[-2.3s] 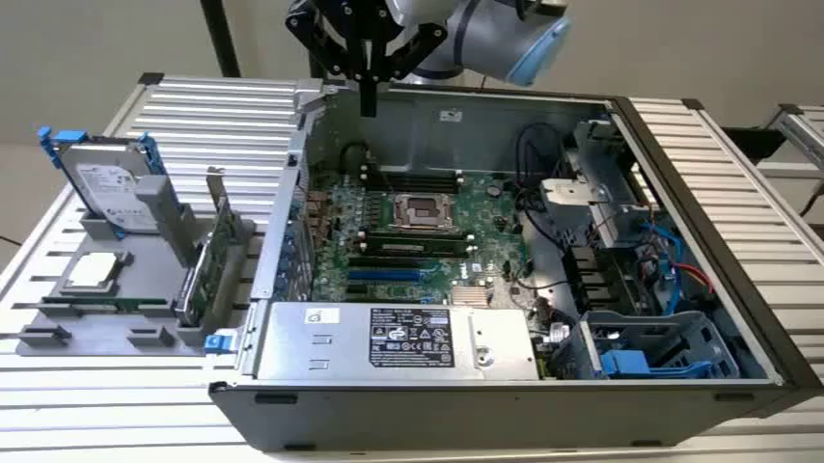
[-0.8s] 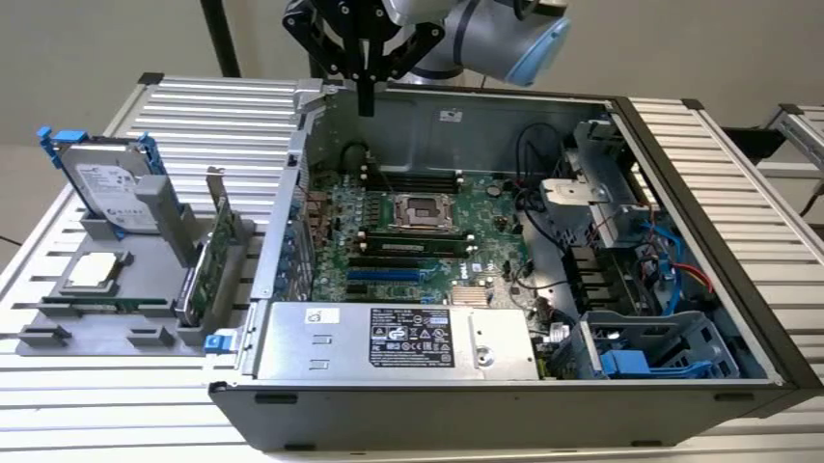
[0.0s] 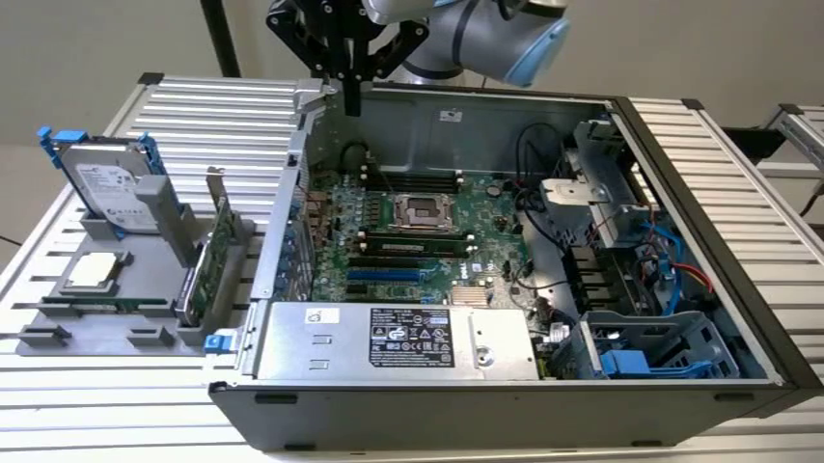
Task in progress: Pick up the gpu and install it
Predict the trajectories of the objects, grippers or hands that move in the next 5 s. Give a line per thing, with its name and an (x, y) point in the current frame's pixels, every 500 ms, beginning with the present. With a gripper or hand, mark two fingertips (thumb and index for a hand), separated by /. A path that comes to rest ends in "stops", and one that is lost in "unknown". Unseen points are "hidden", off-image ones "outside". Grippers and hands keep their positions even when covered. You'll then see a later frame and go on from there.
gripper: (354, 112)/(354, 112) (343, 112)/(343, 112) (331, 112)/(331, 112) (320, 111)/(320, 111) (308, 111)/(308, 111) (296, 111)/(296, 111) (284, 111)/(284, 111) (272, 111)/(272, 111) (258, 111)/(258, 111) (244, 111)/(244, 111) (231, 111)/(231, 111)

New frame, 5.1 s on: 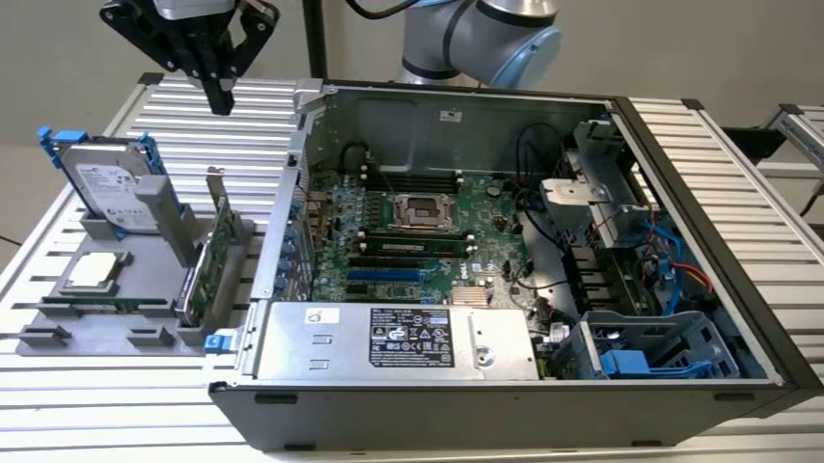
gripper: (228, 111)/(228, 111) (214, 111)/(214, 111) (203, 111)/(203, 111) (190, 111)/(190, 111) (178, 110)/(178, 110) (169, 110)/(169, 110) (165, 110)/(165, 110) stops

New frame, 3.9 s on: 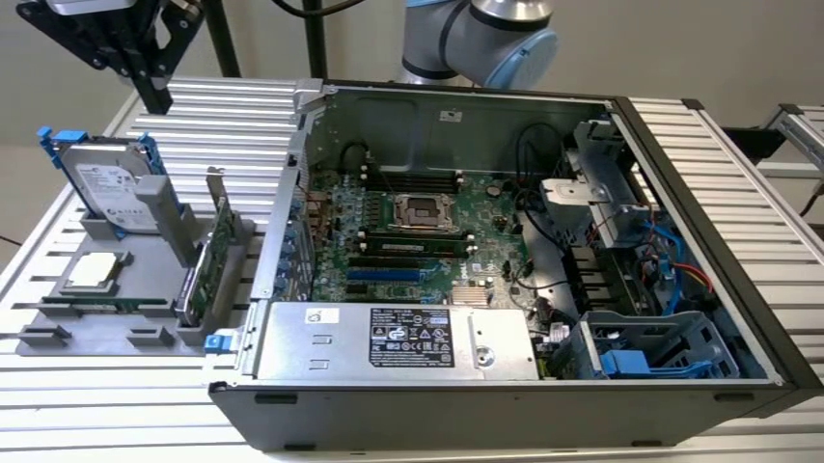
gripper: (164, 110)/(164, 110) (164, 112)/(164, 112) (162, 114)/(162, 114) (161, 117)/(161, 117) (159, 120)/(159, 120) (158, 123)/(158, 123) (156, 126)/(156, 126) (154, 129)/(154, 129) (152, 133)/(152, 133) (150, 137)/(150, 137) (147, 141)/(147, 141)

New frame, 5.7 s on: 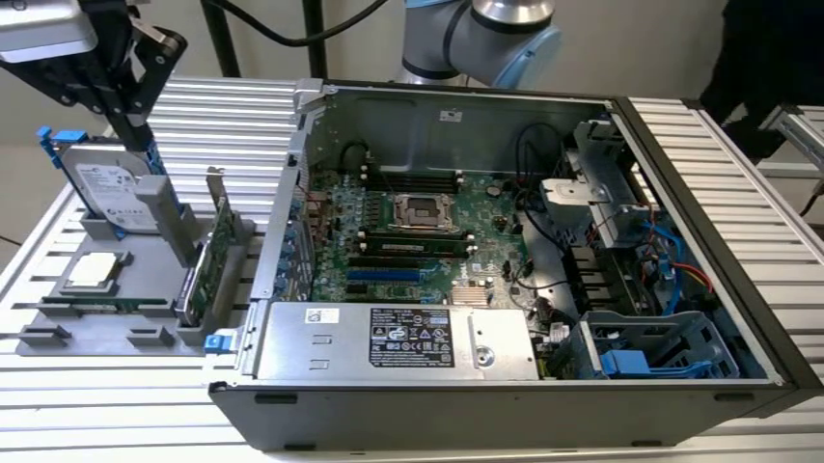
gripper: (144, 147)/(144, 147) (142, 150)/(142, 150) (141, 153)/(141, 153) (139, 155)/(139, 155) (138, 158)/(138, 158) (137, 160)/(137, 160) (135, 162)/(135, 162) (135, 164)/(135, 164) (135, 164)/(135, 164) (135, 164)/(135, 164) (183, 154)/(70, 148)

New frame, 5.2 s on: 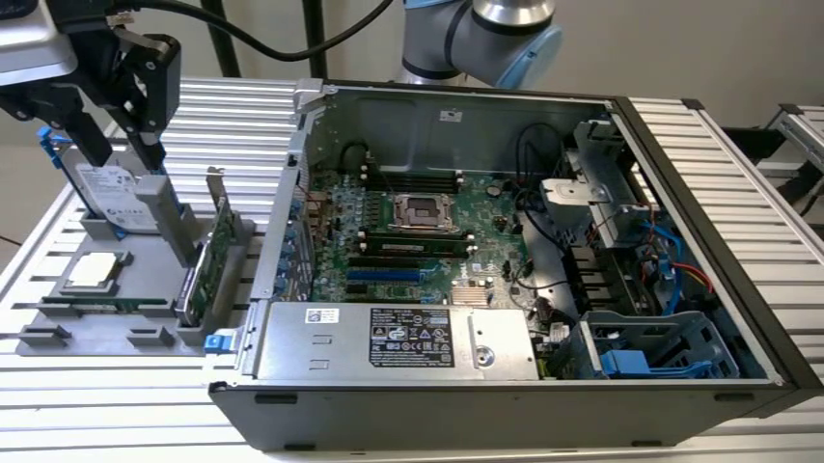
gripper: (183, 154)/(70, 148) (183, 155)/(70, 149) (184, 157)/(71, 151) (184, 158)/(72, 152) (185, 159)/(73, 153) (185, 161)/(74, 155) (186, 163)/(75, 157) (187, 165)/(77, 159) stops

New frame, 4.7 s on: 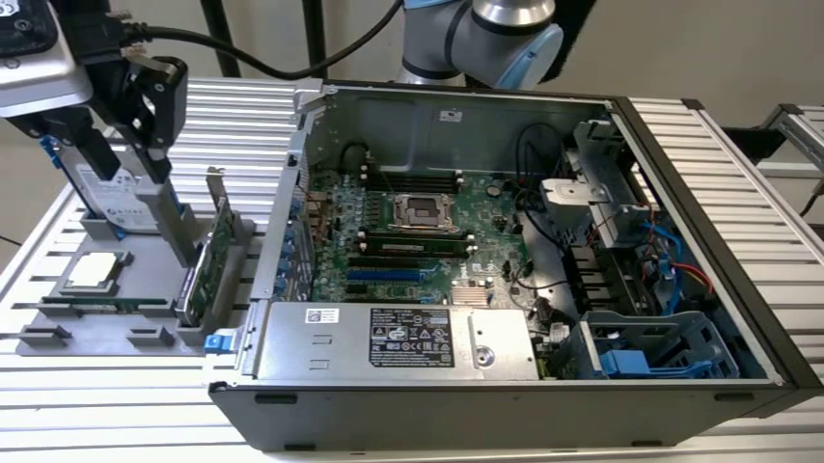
human hand: outside (297, 42)/(305, 53) (199, 37)/(207, 46) (125, 32)/(133, 41) outside outside outside outside outside outside outside
gripper: (189, 169)/(80, 163) (189, 171)/(81, 165) (190, 172)/(82, 166) (191, 174)/(83, 168) (191, 175)/(84, 169) (192, 176)/(84, 170) (192, 177)/(85, 171) (193, 178)/(86, 172) stops

